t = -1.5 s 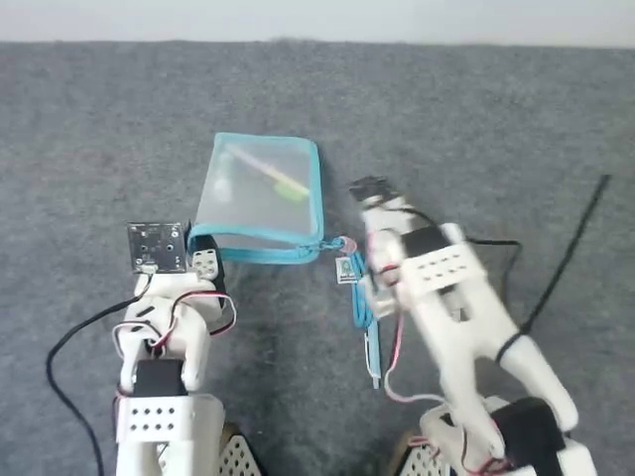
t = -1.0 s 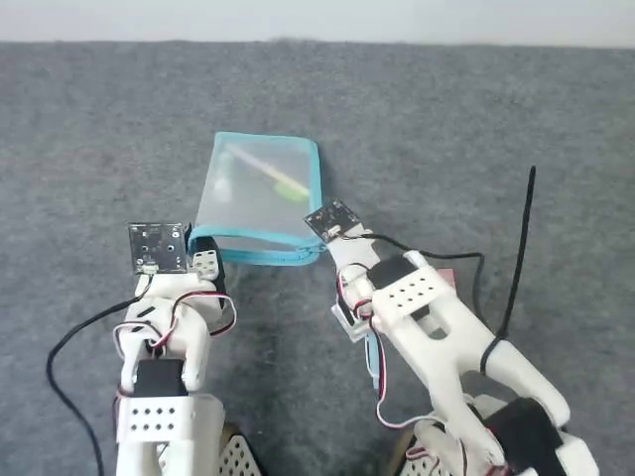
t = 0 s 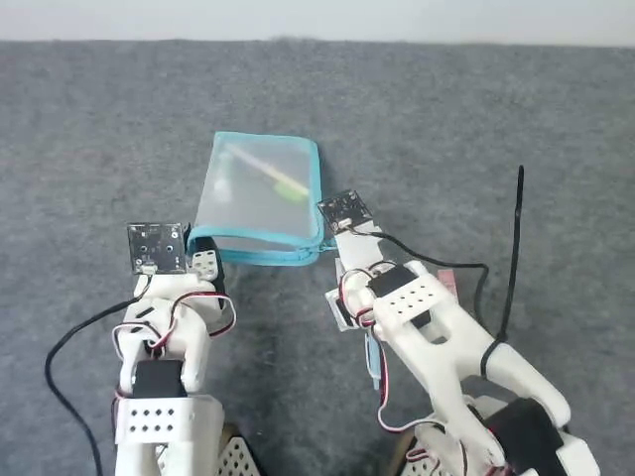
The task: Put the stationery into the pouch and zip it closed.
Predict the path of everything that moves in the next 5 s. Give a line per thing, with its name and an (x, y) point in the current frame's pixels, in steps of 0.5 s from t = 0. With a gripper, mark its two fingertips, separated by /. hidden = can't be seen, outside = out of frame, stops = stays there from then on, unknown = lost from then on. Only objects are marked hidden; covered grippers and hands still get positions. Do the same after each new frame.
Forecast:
light blue pen: (371, 325) (381, 321) (391, 317) (393, 318) (399, 310) (425, 276) (448, 261) (461, 253) (461, 253) (461, 253) hidden
right gripper: (355, 283)/(371, 275) (382, 279)/(395, 273) (408, 276)/(420, 272) (393, 288)/(405, 284) (390, 292)/(401, 287) (426, 264)/(437, 261) (444, 253)/(456, 250) (432, 251)/(447, 246) (377, 264)/(394, 254) (342, 255)/(355, 248) (365, 207)/(378, 201)

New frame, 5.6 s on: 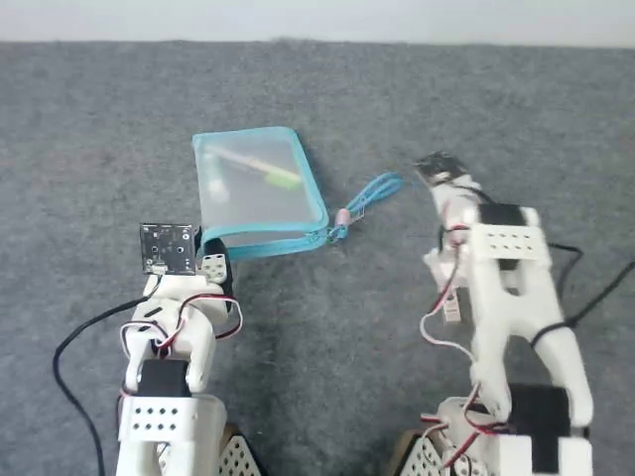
translucent zip pouch with blue trim: (258, 192) (258, 192) (258, 192) (258, 192) (259, 192) (261, 192) (279, 195) (282, 196) (279, 197) (277, 197) (285, 202)
light blue pen: hidden (461, 253) (464, 252) (414, 254) (367, 257) (330, 259) (313, 230) (305, 224) (298, 227) (291, 230) (298, 233)
left gripper: (200, 227)/(212, 238) (200, 227)/(212, 238) (200, 227)/(212, 238) (200, 227)/(212, 238) (201, 227)/(214, 238) (203, 227)/(216, 238) (240, 238)/(253, 249) (240, 240)/(253, 251) (229, 240)/(242, 251) (218, 239)/(231, 250) (215, 236)/(228, 247)
right gripper: (440, 244)/(461, 238) (455, 257)/(472, 251) (463, 259)/(475, 254) (412, 258)/(422, 253) (362, 258)/(371, 252) (322, 258)/(331, 251) (302, 225)/(312, 218) (335, 226)/(349, 219) (380, 238)/(398, 231) (425, 250)/(446, 243) (435, 275)/(456, 268)

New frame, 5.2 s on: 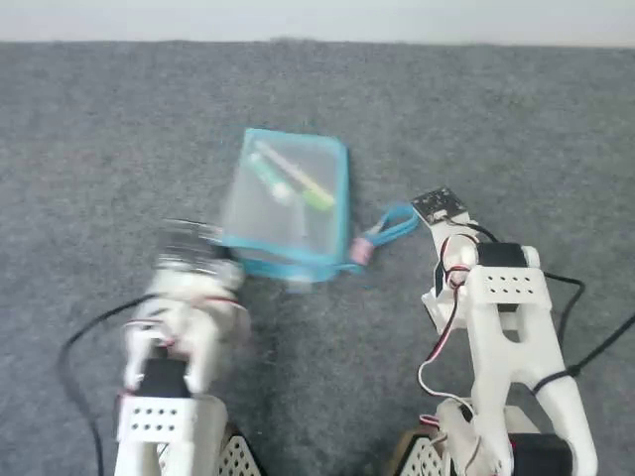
translucent zip pouch with blue trim: (288, 204) (279, 202) (277, 199) (276, 196) (283, 208) (287, 201) (302, 205) (314, 201) (314, 201) (312, 200) (309, 198)
light blue pen: (301, 234) (292, 235) (284, 230) (276, 225) (276, 232) (286, 231) (302, 237) (317, 230) (317, 230) (316, 225) (314, 214)
left gripper: (213, 235)/(226, 246) (212, 236)/(225, 247) (229, 236)/(241, 247) (245, 237)/(257, 248) (216, 239)/(229, 250) (254, 240)/(266, 251) (232, 233)/(244, 244) (252, 233)/(264, 244) stops
right gripper: (439, 286)/(460, 279) (438, 288)/(459, 281) (438, 288)/(459, 282) (438, 289)/(459, 282) (438, 292)/(459, 285) (429, 285)/(450, 278) (385, 256)/(402, 248) (336, 256)/(348, 249) (307, 274)/(317, 267) (310, 262)/(320, 255) (320, 254)/(330, 247)

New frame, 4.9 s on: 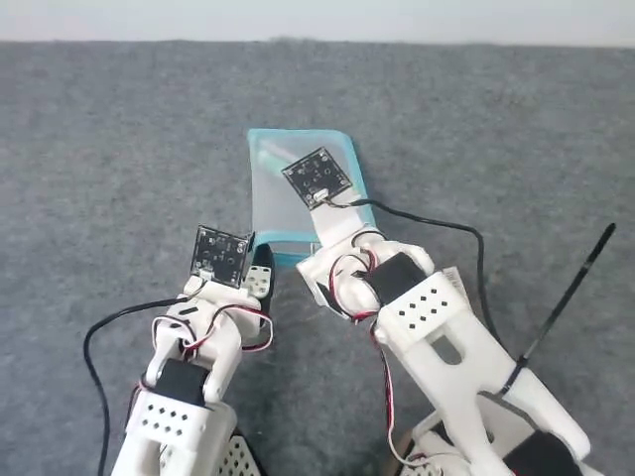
translucent zip pouch with blue trim: (309, 198) (309, 198) (290, 191) (296, 193) (289, 196) (284, 206) (294, 205) (290, 206) (286, 208) (286, 208) (296, 204)
light blue pen: (314, 214) (314, 214) (287, 206) (293, 203) (291, 207) (280, 209) (287, 207) (285, 208) (283, 209) (283, 209) (291, 205)
left gripper: (254, 233)/(266, 244) (254, 233)/(266, 244) (254, 233)/(266, 244) (255, 234)/(267, 245) (229, 232)/(240, 242) (208, 236)/(219, 247) (235, 246)/(246, 257) (224, 245)/(235, 256) (212, 244)/(224, 255) (212, 242)/(224, 253) (231, 242)/(243, 252)
right gripper: (319, 253)/(329, 246) (320, 259)/(330, 252) (313, 241)/(322, 234) (345, 230)/(356, 224) (375, 242)/(388, 236) (397, 242)/(414, 236) (413, 254)/(433, 248) (427, 270)/(448, 264) (440, 286)/(463, 280) (447, 287)/(463, 282) (396, 288)/(409, 281)

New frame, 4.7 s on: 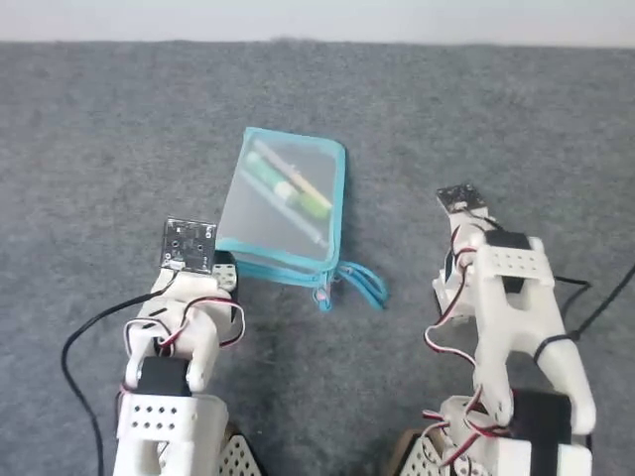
translucent zip pouch with blue trim: (286, 207) (303, 202) (316, 203) (302, 198) (303, 198) (304, 197) (305, 197) (305, 197) (305, 197) (307, 204) (310, 213)
light blue pen: (283, 208) (297, 202) (310, 200) (297, 198) (298, 199) (299, 199) (300, 199) (300, 199) (300, 199) (302, 206) (306, 214)
small pink case with barcode: (457, 293) hidden hidden hidden hidden (302, 211) (302, 211) (302, 211) (302, 211) hidden hidden
left gripper: (212, 241)/(224, 252) (243, 242)/(255, 253) (264, 246)/(276, 257) (264, 246)/(276, 256) (264, 245)/(276, 255) (264, 245)/(276, 255) (264, 245)/(276, 255) (264, 245)/(276, 255) (264, 245)/(276, 255) (262, 249)/(274, 259) (259, 255)/(271, 265)
right gripper: (449, 288)/(463, 284) (360, 289)/(372, 280) (317, 267)/(329, 258) (301, 224)/(314, 216) (323, 230)/(339, 220) (346, 235)/(364, 223) (343, 263)/(380, 228) (333, 263)/(375, 214) (322, 258)/(366, 212) (321, 263)/(362, 221) (324, 271)/(359, 232)

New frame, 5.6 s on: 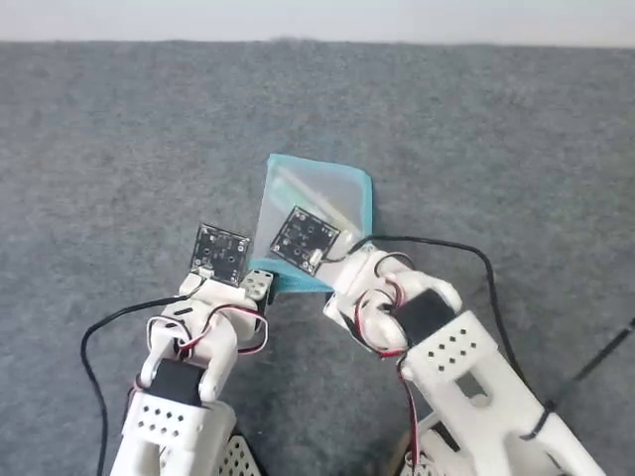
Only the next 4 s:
translucent zip pouch with blue trim: (314, 224) (306, 224) (298, 224) (294, 224) (294, 223) (293, 223) (293, 223) (300, 225) (305, 225)
light blue pen: (310, 223) (303, 223) (296, 223) (293, 223) (293, 223) (292, 223) (292, 223) (297, 225) (302, 225)
left gripper: (256, 262)/(268, 272) (244, 258)/(256, 268) (232, 255)/(244, 265) (227, 253)/(239, 263) (226, 253)/(238, 263) (226, 253)/(238, 263) (225, 253)/(237, 263) (233, 255)/(245, 265) (239, 257)/(251, 267)
right gripper: (326, 280)/(355, 245) (336, 284)/(363, 252) (345, 288)/(370, 260) (363, 262)/(383, 244) (365, 263)/(382, 250) (346, 304)/(360, 288) (344, 301)/(353, 294) (346, 297)/(356, 288) (341, 307)/(352, 295)

